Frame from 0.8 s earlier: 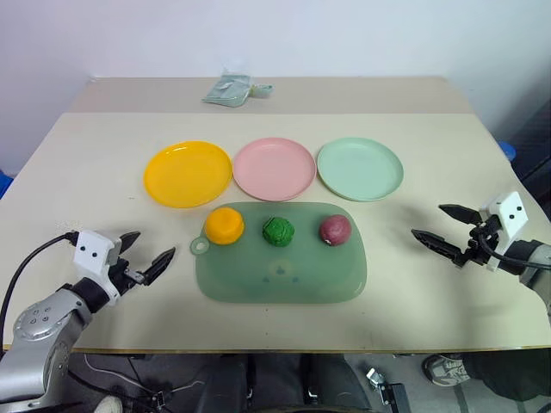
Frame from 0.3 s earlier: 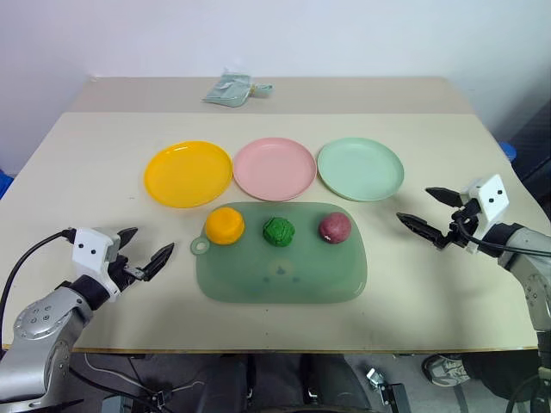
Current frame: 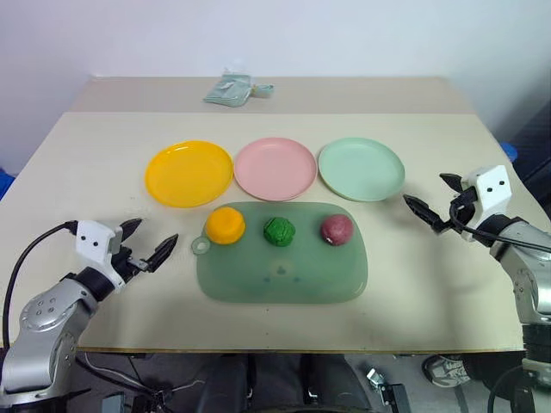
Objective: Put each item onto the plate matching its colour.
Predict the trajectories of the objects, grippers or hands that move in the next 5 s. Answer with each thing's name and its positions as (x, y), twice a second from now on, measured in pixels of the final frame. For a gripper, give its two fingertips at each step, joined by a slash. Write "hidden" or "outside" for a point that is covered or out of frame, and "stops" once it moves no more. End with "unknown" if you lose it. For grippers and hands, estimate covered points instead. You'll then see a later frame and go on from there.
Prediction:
orange fruit: (225, 225) (225, 225) (232, 221) (240, 216) (244, 213) (244, 211) (183, 161) (175, 175) stops
green toy cabbage: (279, 231) (279, 231) (279, 231) (279, 231) (279, 231) (279, 231) (279, 231) (279, 231) (279, 231) (309, 215) (347, 195)
left gripper: (142, 219)/(178, 234) (203, 214)/(228, 244) (205, 206)/(229, 232) (206, 197)/(231, 220) (225, 195)/(247, 222) (236, 199)/(253, 224) (168, 157)/(199, 166) (158, 163)/(186, 164) (206, 209)/(229, 237) (221, 220)/(242, 253) (226, 222)/(248, 255)
right gripper: (403, 194)/(439, 175) (361, 215)/(386, 185) (352, 224)/(375, 193) (343, 234)/(365, 202) (332, 239)/(355, 206) (332, 239)/(356, 208) (335, 237)/(357, 205) (337, 235)/(358, 203) (284, 244)/(301, 210) (295, 223)/(316, 193) (322, 194)/(347, 170)

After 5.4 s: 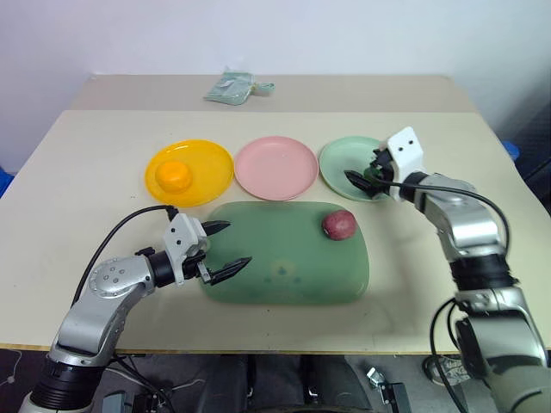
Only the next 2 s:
purple-red round fruit: (339, 225) (329, 206) (315, 184) (288, 170) (274, 185)
left gripper: (231, 224)/(252, 257) (224, 225)/(246, 257) (215, 225)/(238, 256) (175, 220)/(205, 243) (132, 218)/(170, 231)
right gripper: (343, 170)/(373, 151) (327, 184)/(351, 160) (307, 188)/(327, 166) (314, 184)/(337, 161) (362, 207)/(387, 179)

